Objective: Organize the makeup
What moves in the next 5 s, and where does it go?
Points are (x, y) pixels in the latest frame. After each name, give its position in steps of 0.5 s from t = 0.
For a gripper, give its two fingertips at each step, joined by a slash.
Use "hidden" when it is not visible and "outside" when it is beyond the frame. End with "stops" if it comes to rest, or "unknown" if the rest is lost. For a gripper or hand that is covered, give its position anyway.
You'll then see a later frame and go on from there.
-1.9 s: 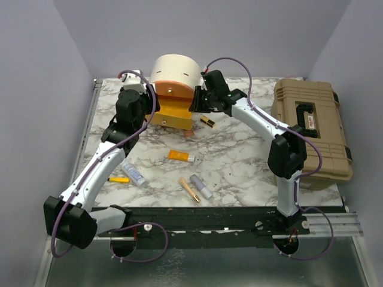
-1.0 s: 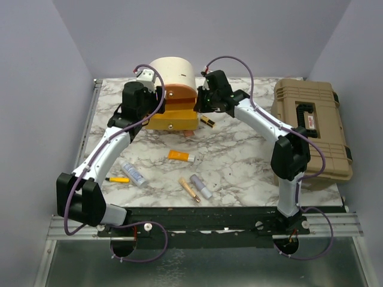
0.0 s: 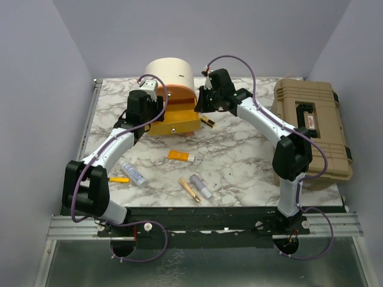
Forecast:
robot's left gripper: (151, 108)/(163, 109) (150, 106)/(165, 108) (152, 106)/(167, 108) (137, 107)/(155, 106) (135, 114)/(153, 110) (134, 114)/(151, 109) (131, 117)/(149, 112) stops
robot's right gripper: (196, 110)/(196, 110) (195, 111)/(195, 111) (195, 111)/(195, 111) (191, 109)/(198, 108) (203, 102)/(217, 102) (219, 127)/(228, 130) (194, 138)/(203, 134) (190, 136)/(201, 130) (185, 136)/(196, 130) stops

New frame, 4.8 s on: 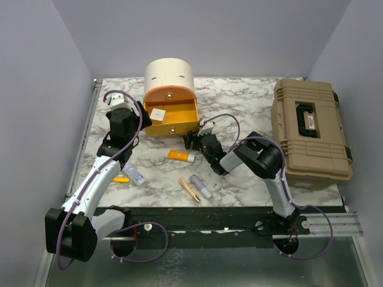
cream makeup organizer with yellow drawer: (171, 97) (168, 96) (165, 94) (162, 92) (162, 92) (161, 92) stops
small white square box: (158, 115) (155, 113) (151, 111) (148, 108) (148, 108) (146, 108) (145, 108) stops
robot's right gripper: (183, 136)/(196, 133) (186, 136)/(198, 132) (178, 137)/(185, 133) (183, 138)/(187, 136) (186, 129)/(192, 127) (183, 114)/(190, 112) (182, 129)/(192, 125) (179, 131)/(191, 125) (178, 132)/(188, 125) (183, 131)/(191, 127) (191, 139)/(200, 134)

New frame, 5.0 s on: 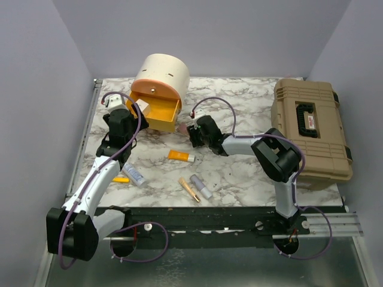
pink blush palette: (186, 130) (186, 130) (189, 127) (189, 117) (174, 102) (163, 103) (160, 103) (162, 104) (165, 106) (168, 108) (171, 110)
robot's left gripper: (124, 121)/(142, 115) (123, 120)/(140, 113) (122, 120)/(140, 113) (122, 121)/(139, 114) (123, 122)/(140, 115) (125, 122)/(142, 114) (131, 121)/(146, 116) (135, 122)/(148, 117) (138, 124)/(152, 119) (141, 124)/(155, 120) (142, 120)/(156, 117)
robot's right gripper: (191, 139)/(200, 134) (188, 139)/(198, 132) (194, 139)/(200, 134) (197, 126)/(205, 122) (178, 110)/(185, 106) (167, 110)/(174, 107) (163, 111)/(171, 107) (164, 107)/(172, 104) (160, 107)/(171, 102) (171, 100)/(182, 97) (183, 104)/(195, 100)

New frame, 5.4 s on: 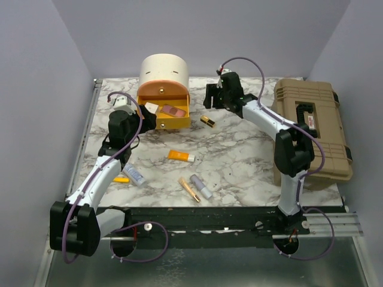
black and gold lipstick: (208, 121) (207, 121) (207, 121) (206, 120) (205, 121) (204, 124) (198, 111) (192, 98) (183, 93) (176, 96) (174, 100)
robot's left gripper: (139, 118)/(155, 114) (138, 114)/(155, 110) (136, 112)/(153, 107) (135, 114)/(153, 109) (135, 112)/(152, 106) (135, 111)/(152, 105) (135, 112)/(151, 106) (136, 114)/(152, 108) stops
robot's right gripper: (204, 104)/(216, 103) (208, 122)/(218, 120) (208, 122)/(216, 119) (207, 124)/(214, 122) (206, 125)/(210, 123) (205, 131)/(208, 130) (211, 133)/(214, 133) (201, 107)/(204, 106) (182, 104)/(184, 104) (174, 107)/(176, 106) (177, 109)/(180, 108)

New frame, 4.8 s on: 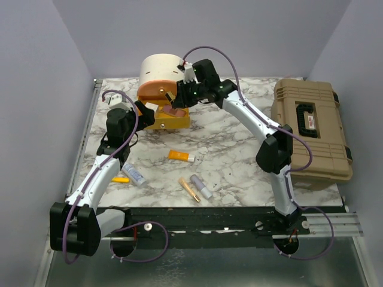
black and gold lipstick: (171, 98) (176, 102) (176, 108) (175, 113) (174, 113) stops
robot's right gripper: (174, 106)/(177, 105) (178, 107)/(181, 105) (176, 108)/(180, 106) (171, 111)/(175, 109) (166, 108)/(174, 103) (165, 98)/(176, 91) (170, 120)/(174, 117) (164, 108)/(168, 106) (169, 111)/(178, 106) (168, 110)/(177, 104) (170, 111)/(175, 108)

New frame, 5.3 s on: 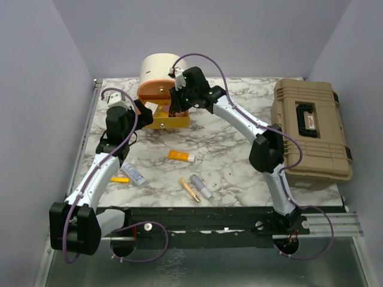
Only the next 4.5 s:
pink blush palette: (174, 111) (174, 111) (174, 111) (174, 111) (174, 111) (174, 111) (174, 111) (174, 110) (174, 107) (175, 103)
robot's right gripper: (171, 109)/(174, 108) (163, 106)/(166, 105) (163, 110)/(167, 109) (166, 111)/(172, 108) (168, 106)/(175, 102) (166, 105)/(172, 100) (162, 131)/(168, 125) (168, 131)/(177, 125) (164, 125)/(174, 120) (160, 119)/(170, 114)

